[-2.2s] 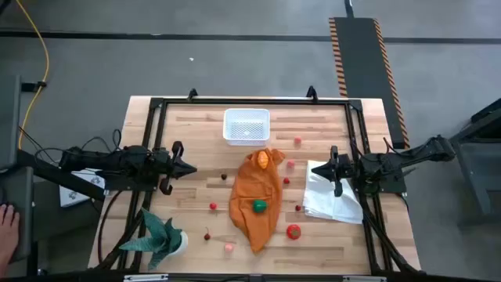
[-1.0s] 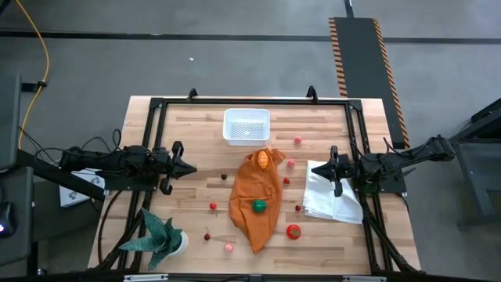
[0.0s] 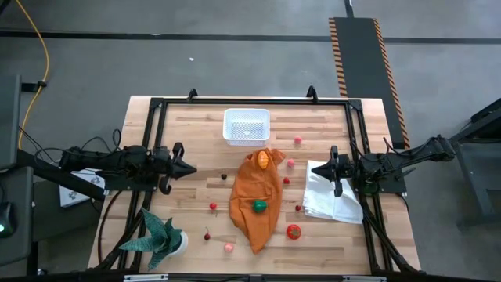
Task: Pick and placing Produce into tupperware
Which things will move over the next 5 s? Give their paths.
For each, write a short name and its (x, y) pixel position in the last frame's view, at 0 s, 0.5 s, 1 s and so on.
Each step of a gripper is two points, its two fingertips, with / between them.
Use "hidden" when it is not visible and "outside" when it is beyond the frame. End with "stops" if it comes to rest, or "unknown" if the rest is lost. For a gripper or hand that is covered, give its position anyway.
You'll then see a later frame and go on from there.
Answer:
robot's left gripper: (197, 171)/(197, 171) (197, 170)/(197, 170) (197, 168)/(197, 168) (197, 153)/(197, 153) (197, 156)/(197, 156) (197, 163)/(197, 163) stops
robot's right gripper: (311, 171)/(311, 171) (311, 171)/(311, 171) (319, 155)/(319, 155) (334, 129)/(334, 129) (307, 135)/(308, 134) (280, 141)/(286, 136) (288, 141)/(295, 135) (295, 138)/(302, 134) (298, 133)/(305, 129) (297, 137)/(303, 133) (295, 140)/(301, 136)

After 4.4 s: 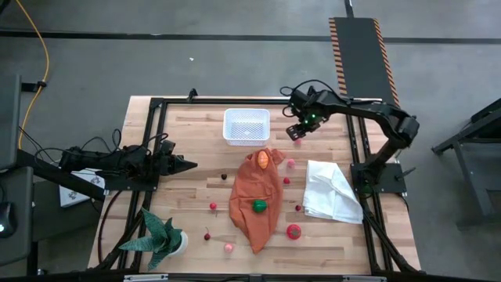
robot's right gripper: (297, 136)/(304, 132) (295, 139)/(301, 135) (294, 140)/(300, 136) (294, 138)/(300, 134) (295, 139)/(301, 135) (294, 139)/(300, 135) (294, 142)/(300, 138) (293, 144)/(299, 140) (294, 144)/(298, 140) (294, 143)/(298, 141) (296, 138)/(300, 136)

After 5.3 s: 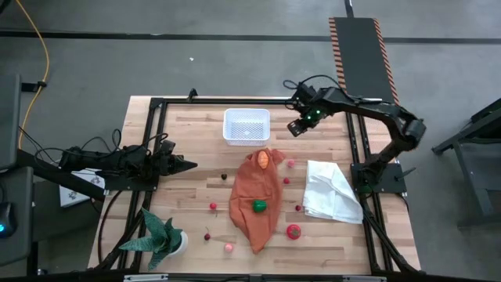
small pink peach: hidden hidden (312, 99) (316, 83) (305, 73) (282, 76) (271, 77) hidden hidden hidden hidden
robot's right gripper: (297, 130)/(301, 128) (301, 116)/(305, 114) (308, 101)/(311, 100) (312, 84)/(313, 82) (299, 76)/(298, 74) (276, 78)/(276, 76) (263, 84)/(266, 80) (254, 106)/(257, 102) (250, 120)/(253, 116) (252, 131)/(255, 127) (254, 131)/(256, 127)

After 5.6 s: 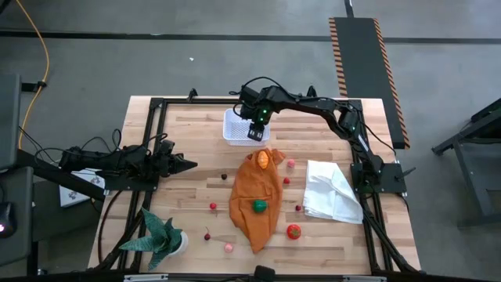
robot's right gripper: (254, 131)/(255, 126) (254, 131)/(255, 126) (255, 134)/(257, 129) (256, 134)/(257, 129) (255, 135)/(257, 128) (250, 120)/(252, 113) (257, 124)/(259, 117) (243, 104)/(246, 97) (263, 81)/(267, 72) (283, 76)/(286, 67) (282, 84)/(285, 77)

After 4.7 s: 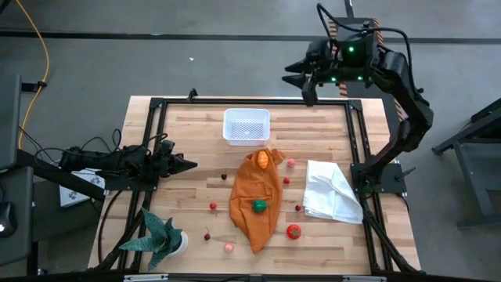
robot's right gripper: (283, 78)/(285, 71) (288, 89)/(290, 83) (297, 122)/(299, 118) (294, 147)/(297, 143) (292, 158)/(295, 154) (291, 160)/(295, 157) (291, 162)/(294, 158) (291, 164)/(296, 156) (292, 164)/(296, 156) (287, 165)/(291, 158) (287, 163)/(291, 156)

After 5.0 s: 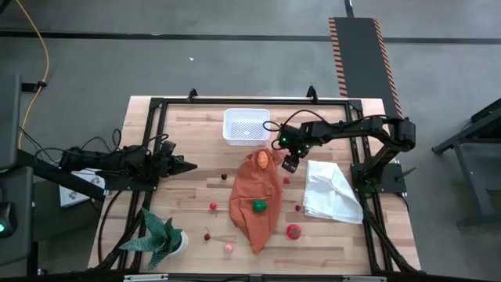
small pink peach: hidden hidden hidden hidden hidden hidden (258, 136) (258, 109) (265, 92) (270, 87) (262, 96)
robot's right gripper: (287, 163)/(291, 156) (289, 166)/(293, 158) (289, 167)/(292, 160) (289, 167)/(292, 161) (288, 166)/(291, 161) (274, 157)/(276, 152) (255, 137)/(258, 132) (252, 111)/(255, 105) (264, 94)/(268, 88) (268, 87)/(272, 82) (255, 110)/(258, 104)

